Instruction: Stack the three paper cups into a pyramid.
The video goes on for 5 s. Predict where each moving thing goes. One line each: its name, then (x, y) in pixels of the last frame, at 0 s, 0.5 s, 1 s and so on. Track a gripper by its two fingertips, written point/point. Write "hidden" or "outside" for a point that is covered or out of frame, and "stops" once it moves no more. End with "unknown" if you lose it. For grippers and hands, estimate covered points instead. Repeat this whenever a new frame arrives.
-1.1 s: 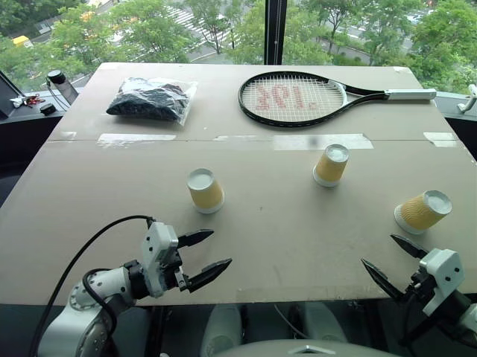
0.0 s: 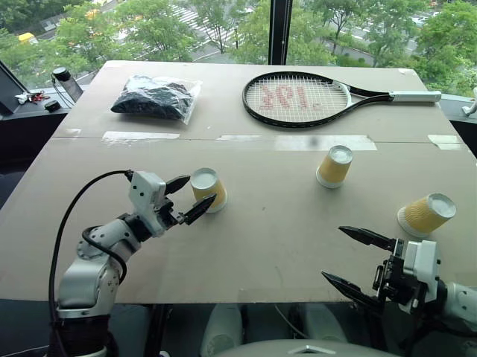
yellow paper cup: (207, 190) (228, 187) (253, 182) (264, 181) (262, 181) (260, 181) (260, 181) (260, 181) (260, 181) (253, 180) (253, 180)
yellow paper cup: (332, 166) (332, 166) (332, 166) (332, 166) (332, 166) (332, 166) (331, 165) (315, 174) (290, 191) (286, 189) (286, 188)
left gripper: (190, 176)/(217, 194) (216, 167)/(239, 186) (244, 162)/(264, 180) (252, 165)/(269, 185) (238, 173)/(253, 198) (223, 181)/(237, 211) (216, 189)/(231, 221) (213, 189)/(229, 221) (209, 192)/(226, 224) (207, 195)/(223, 228) (231, 196)/(241, 237)
right gripper: (338, 228)/(321, 271) (342, 221)/(320, 264) (345, 212)/(318, 253) (349, 203)/(319, 237) (352, 179)/(321, 204) (355, 156)/(322, 171) (344, 150)/(320, 154) (325, 158)/(306, 168) (297, 170)/(279, 190) (293, 165)/(270, 190) (359, 141)/(328, 167)

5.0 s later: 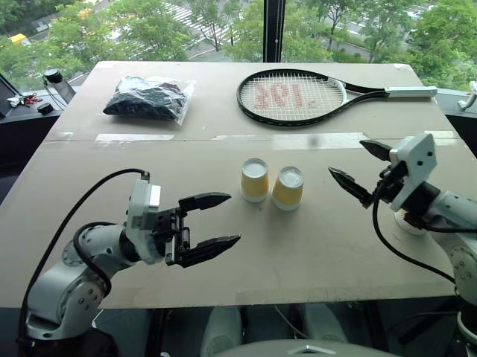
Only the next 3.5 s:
yellow paper cup: (423, 213) (423, 213) (423, 213) (367, 170) (271, 141) (273, 152) (274, 159) (274, 159)
left gripper: (231, 196)/(241, 237) (248, 202)/(248, 247) (246, 204)/(244, 251) (222, 190)/(233, 224) (191, 208)/(203, 237) (171, 202)/(186, 234) (169, 202)/(186, 234) (186, 195)/(201, 226)
right gripper: (359, 141)/(328, 167) (444, 195)/(405, 199) (440, 200)/(412, 202) (388, 152)/(359, 164) (283, 112)/(262, 141) (282, 125)/(263, 152) (281, 134)/(262, 176) (320, 130)/(302, 170)

